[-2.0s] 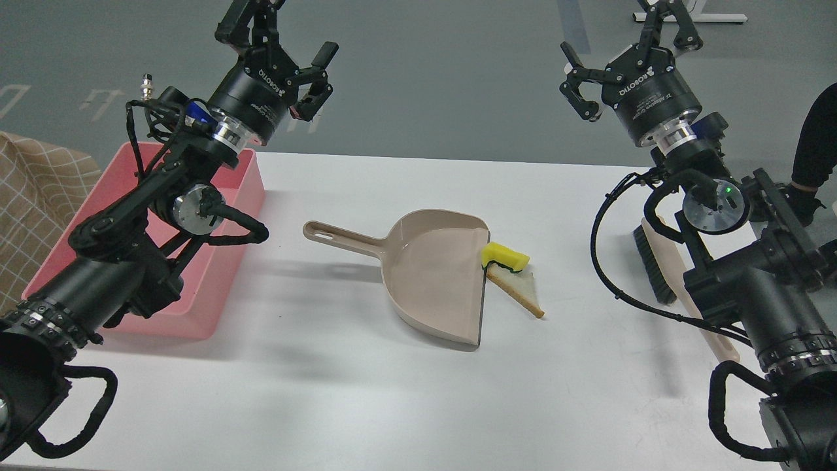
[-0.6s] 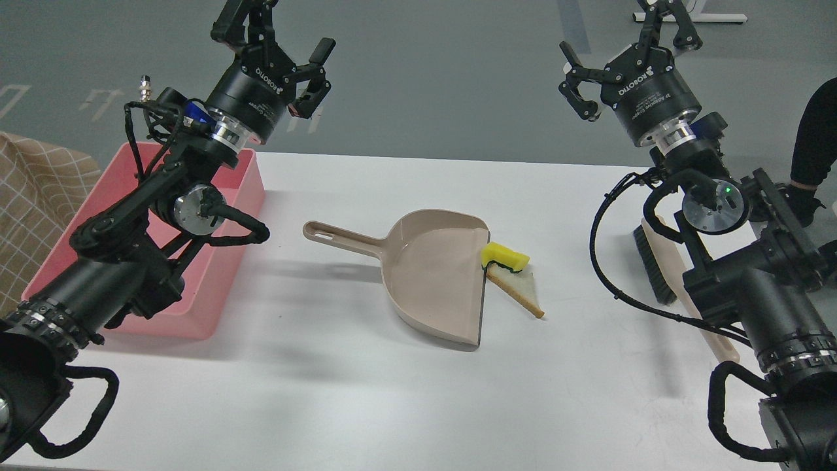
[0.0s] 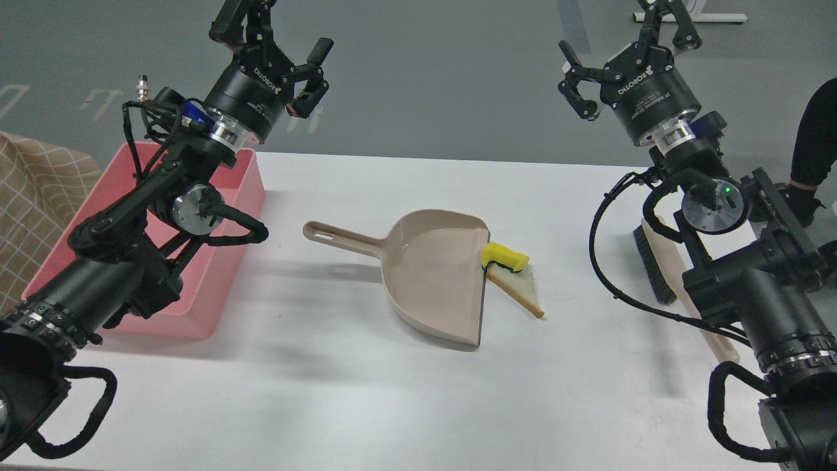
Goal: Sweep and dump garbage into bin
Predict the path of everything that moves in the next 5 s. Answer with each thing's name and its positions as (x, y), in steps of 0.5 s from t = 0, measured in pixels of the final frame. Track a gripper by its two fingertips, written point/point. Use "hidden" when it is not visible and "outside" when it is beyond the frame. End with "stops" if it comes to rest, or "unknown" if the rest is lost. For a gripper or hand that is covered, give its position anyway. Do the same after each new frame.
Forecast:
robot's left gripper: outside/(329, 36) outside/(331, 39) (288, 13)/(319, 67) (282, 102)/(297, 145) (288, 168)/(292, 205) (297, 199)/(295, 231) (316, 219)/(306, 246) (333, 225)/(318, 249) (363, 247)/(341, 266) (356, 232)/(332, 251) (347, 224)/(325, 241)
robot's right gripper: outside/(568, 38) outside/(568, 38) outside/(572, 42) outside/(571, 42) outside/(571, 43) outside/(571, 44) outside/(568, 45) (630, 8)/(569, 59) (630, 17)/(569, 67) (629, 27)/(569, 75) (628, 27)/(569, 76)

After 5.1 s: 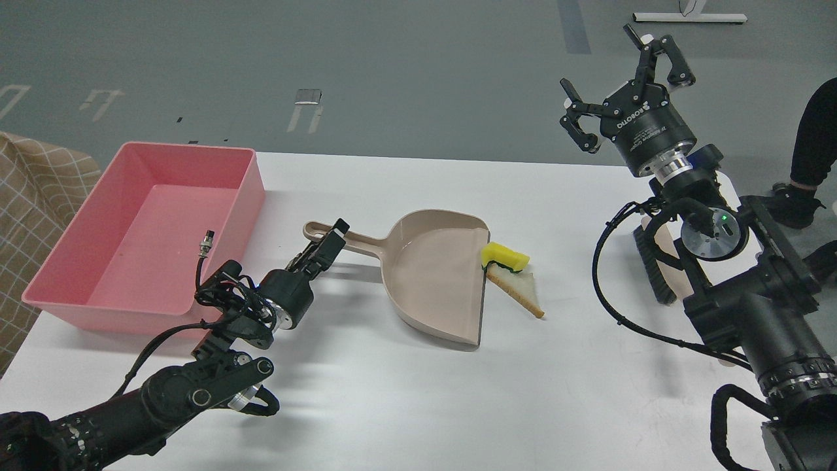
robot's left gripper: (347, 223)/(325, 240) (348, 222)/(331, 235) (344, 229)/(344, 229) (348, 231)/(348, 231) (356, 225)/(356, 225) (355, 221)/(355, 221) (351, 220)/(351, 220) (344, 221)/(344, 221) (343, 224)/(343, 224) (343, 219)/(343, 219) (344, 213)/(344, 213)
robot's right gripper: (628, 28)/(568, 76) (628, 31)/(569, 79) (628, 31)/(569, 79) (628, 30)/(568, 79) (629, 37)/(579, 92) (616, 44)/(587, 106) (606, 55)/(602, 115) (614, 76)/(630, 127) (647, 92)/(682, 128) (692, 180)/(737, 207) (688, 262)/(738, 279)

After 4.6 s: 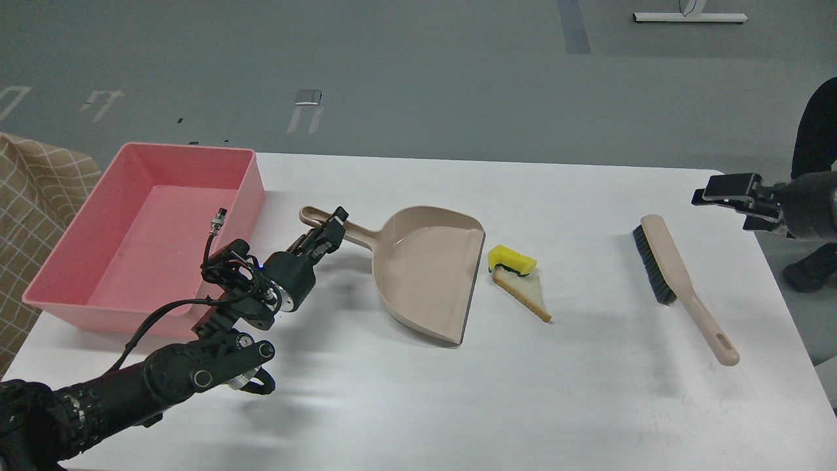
beige hand brush with black bristles: (677, 280) (677, 280) (677, 280) (677, 280) (676, 280) (666, 275) (640, 282) (608, 296) (550, 304) (487, 285) (447, 244)
yellow and green sponge: (513, 262) (513, 262) (513, 262) (513, 262) (513, 262) (513, 262) (513, 262) (511, 261) (492, 260) (437, 253) (416, 236)
triangular bread slice: (524, 292) (524, 292) (524, 292) (524, 292) (524, 292) (524, 292) (524, 292) (523, 292) (503, 290) (447, 280) (416, 258)
robot's left gripper: (343, 218)/(343, 218) (343, 212)/(343, 212) (344, 211)/(344, 211) (344, 208)/(344, 208) (344, 206)/(344, 206) stops
robot's right gripper: (697, 202)/(744, 227) (688, 279)/(740, 293) (681, 310)/(731, 316) (674, 320)/(714, 322) (679, 322)/(704, 324) (683, 315)/(684, 316) (655, 314)/(655, 314) (634, 341)/(634, 341) (562, 363)/(562, 363) (498, 334)/(498, 334) (455, 295)/(455, 295)

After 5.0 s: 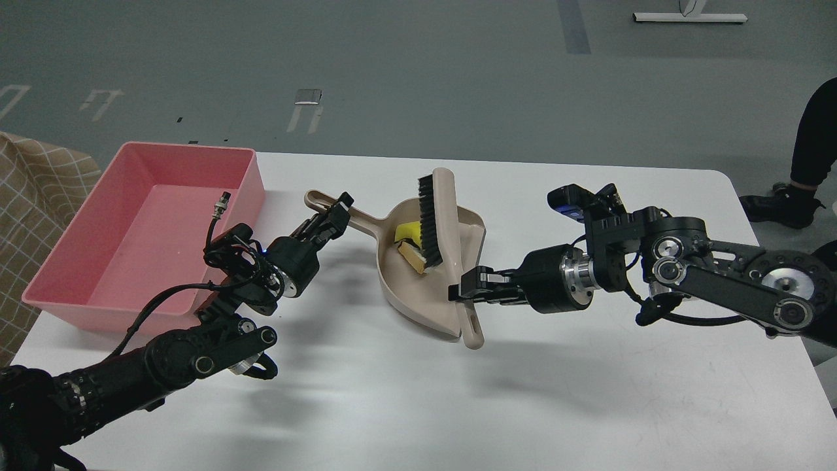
beige dustpan: (418, 259) (416, 256) (413, 253) (408, 248) (399, 238) (394, 229) (379, 207) (354, 179) (324, 156) (281, 136) (229, 128)
beige hand brush with black bristles: (446, 243) (490, 190) (535, 137) (574, 99) (586, 102) (601, 109) (615, 119) (621, 129) (622, 135) (619, 140) (615, 144)
yellow and green sponge: (416, 235) (414, 235) (412, 235) (409, 233) (399, 224) (394, 214) (380, 193) (356, 168) (326, 146) (284, 124) (234, 116)
triangular bread slice: (416, 258) (412, 261) (407, 264) (402, 264) (394, 253) (390, 242) (377, 223) (354, 199) (324, 176) (282, 155) (233, 149)
robot's left gripper: (347, 200)/(347, 200) (347, 198)/(347, 198) (347, 195)/(347, 195) (338, 185)/(338, 185) (328, 166)/(328, 166) (323, 163)/(323, 163) (302, 146)/(302, 146) (266, 119)/(266, 119) (231, 99)/(231, 99) (173, 70)/(173, 70) (117, 58)/(117, 58)
robot's right gripper: (454, 293)/(454, 293) (449, 239)/(449, 239) (503, 176)/(503, 176) (564, 156)/(564, 156) (574, 160)/(574, 160) (589, 165)/(589, 165) (605, 177)/(605, 177) (607, 183)/(607, 183) (609, 190)/(609, 190) (607, 193)/(607, 193) (603, 196)/(603, 196)

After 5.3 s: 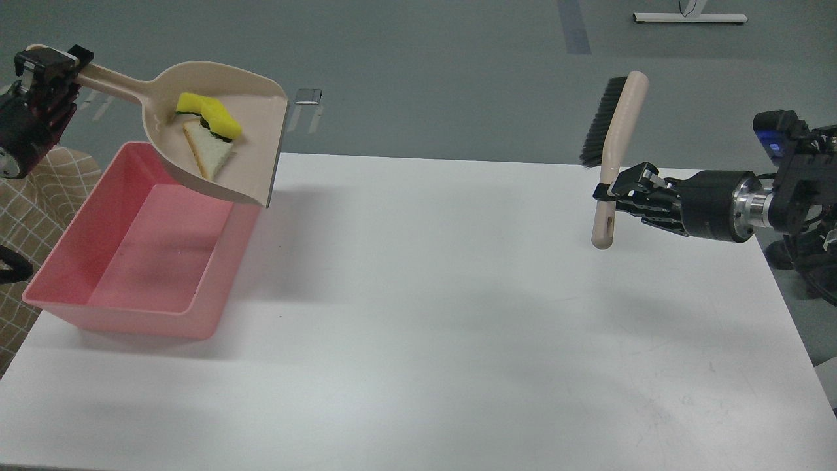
beige dustpan: (201, 127) (149, 130) (113, 163) (92, 174) (88, 166) (126, 134) (165, 101) (228, 83) (302, 131) (375, 179) (428, 219)
beige hand brush with black bristles: (613, 145) (613, 147) (613, 148) (613, 149) (613, 150) (609, 150) (604, 150) (599, 150) (597, 152) (596, 154) (594, 158)
yellow and green sponge: (208, 115) (157, 119) (123, 152) (114, 167) (140, 169) (172, 179) (205, 190) (230, 198) stops
triangular bread slice: (207, 149) (156, 152) (120, 185) (106, 197) (124, 196) (159, 214) (193, 231) (220, 245) hidden hidden hidden
robot's left gripper: (88, 57)/(88, 57) (25, 62)/(25, 62) outside outside outside outside outside outside (227, 48)/(227, 48) (310, 114)/(310, 114) (348, 143)/(348, 143)
robot's right gripper: (601, 197)/(601, 197) (601, 199)/(601, 199) (601, 200)/(601, 200) (601, 201)/(601, 201) (601, 201)/(601, 201) (597, 200)/(597, 200) (594, 201)/(594, 201) (589, 203)/(589, 203) (584, 203)/(584, 203) stops

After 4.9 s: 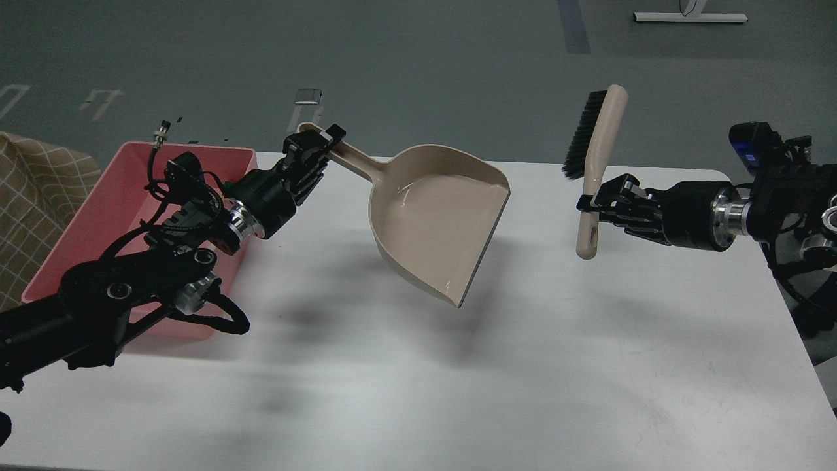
beige dustpan: (426, 215) (430, 231) (423, 243) (427, 249) (425, 250) (422, 253) (422, 253) (421, 254) stops
beige hand brush with black bristles: (595, 157) (592, 164) (591, 179) (602, 217) (614, 230) (618, 223) (613, 231) (613, 236) (613, 239) (609, 257) (608, 260)
robot's left gripper: (345, 137)/(345, 137) (351, 156)/(351, 156) (346, 176)/(346, 176) (354, 182)/(354, 182) (350, 186)/(350, 186) (349, 189)/(349, 189) (348, 188)/(348, 188) (344, 194)/(344, 194) (344, 195)/(342, 200) (338, 181)/(328, 215) (335, 179)/(326, 214)
robot's right gripper: (584, 208)/(584, 208) (582, 213)/(582, 213) (582, 226)/(582, 226) (595, 268)/(595, 268) (612, 280)/(612, 280) (614, 272)/(614, 273) (607, 278)/(611, 281) (605, 282)/(611, 285) (603, 285)/(617, 293) (598, 275)/(629, 292) (591, 239)/(625, 258)

